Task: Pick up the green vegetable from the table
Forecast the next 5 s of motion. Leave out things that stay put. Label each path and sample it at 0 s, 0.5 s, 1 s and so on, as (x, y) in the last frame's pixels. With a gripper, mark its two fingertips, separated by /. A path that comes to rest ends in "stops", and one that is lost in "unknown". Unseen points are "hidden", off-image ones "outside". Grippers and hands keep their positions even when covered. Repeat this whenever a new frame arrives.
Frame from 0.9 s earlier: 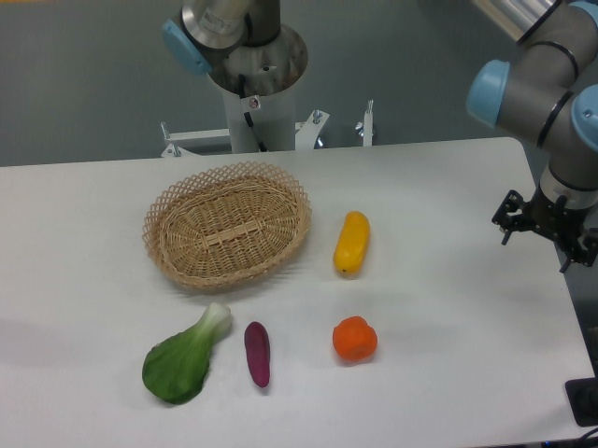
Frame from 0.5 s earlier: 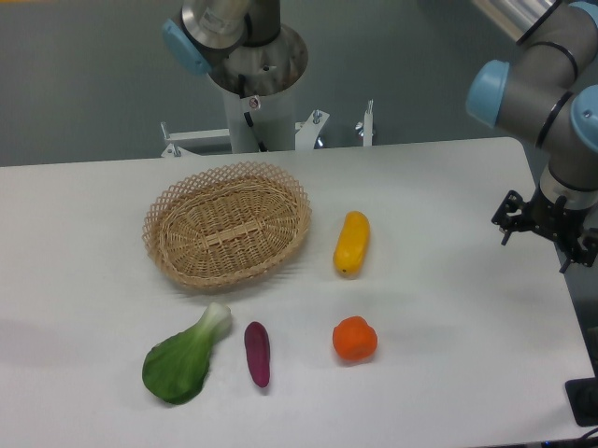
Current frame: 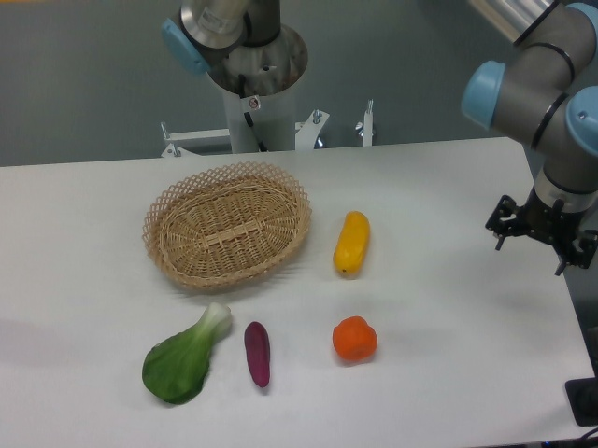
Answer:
green leafy vegetable: (184, 359) (184, 359) (184, 359) (184, 359) (184, 359) (184, 359) (184, 359) (190, 366) (198, 374) (231, 382) (312, 369)
gripper: (558, 270)/(503, 246) (508, 300)/(450, 283) (413, 341)/(357, 323) (313, 351)/(262, 327) (253, 347)/(206, 322) (228, 339)/(184, 313) (226, 345)/(183, 321) (209, 340)/(200, 335) (205, 344)/(199, 341) (251, 358)/(243, 355) (336, 341)/(325, 339)

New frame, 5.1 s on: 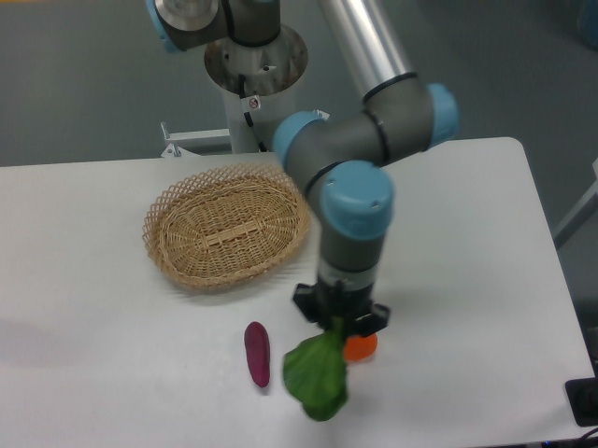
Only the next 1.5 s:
green leafy vegetable: (321, 368) (366, 340) (411, 312) (446, 290)
gripper: (345, 337)/(335, 334) (418, 306)/(409, 303) (465, 274)/(456, 270) (469, 271)/(460, 267)

